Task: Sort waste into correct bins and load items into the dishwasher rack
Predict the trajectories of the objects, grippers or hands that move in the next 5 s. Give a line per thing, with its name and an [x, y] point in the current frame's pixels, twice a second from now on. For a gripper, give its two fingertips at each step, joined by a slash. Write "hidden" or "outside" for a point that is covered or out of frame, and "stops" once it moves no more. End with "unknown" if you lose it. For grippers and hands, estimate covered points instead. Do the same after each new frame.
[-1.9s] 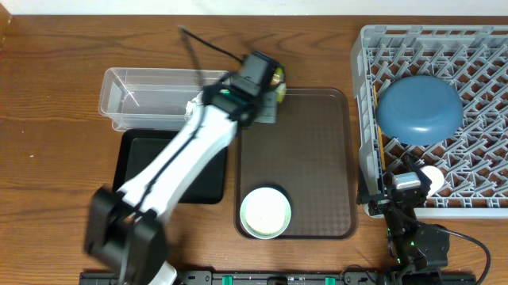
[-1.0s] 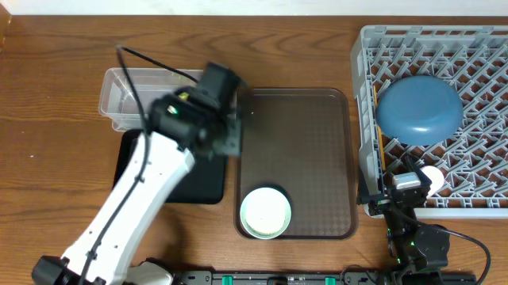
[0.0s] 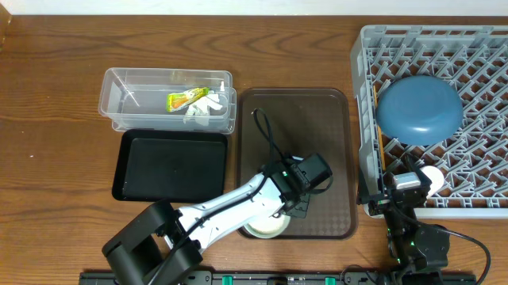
small pale green bowl: [265, 212] [258, 189] [226, 163] [201, 159] [196, 159] [192, 160] [190, 158] [190, 156] [194, 159] [207, 155] [262, 83]
white rice: [265, 214] hidden hidden [193, 168] [182, 176] [176, 181] [176, 180] [176, 179] stops
left gripper: [279, 203]/[291, 211] [275, 194]/[282, 200] [240, 162]/[248, 168] [202, 150]/[207, 151] [189, 157]/[193, 154] [182, 159]/[186, 155] [181, 157]/[185, 153] [181, 155]/[185, 152] [186, 156]/[190, 153] [198, 153]/[202, 149] [254, 90]/[259, 86]

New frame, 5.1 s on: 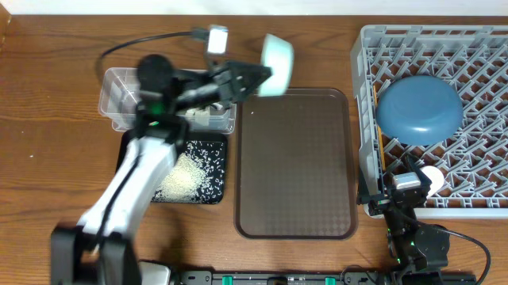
small pale green bowl: [275, 66] [331, 80] [379, 96] [381, 97] [385, 97] [387, 102] [383, 106] [378, 106] stops
left gripper: [268, 75]/[272, 71] [326, 81]/[330, 77] [377, 91]/[382, 87] [381, 92]/[385, 88] [385, 91]/[389, 87] [388, 95]/[393, 91] [376, 92]/[382, 84] [356, 83]/[365, 70] [329, 87]/[335, 75] [283, 110]/[283, 96] [208, 169]/[208, 146]

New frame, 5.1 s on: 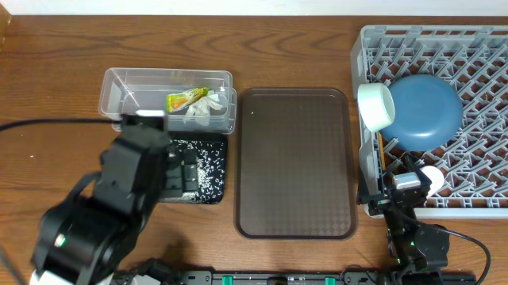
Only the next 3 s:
left gripper: [195, 180]/[194, 157] [99, 127]/[160, 118] [113, 154]/[166, 145] [121, 161]/[173, 155] stops

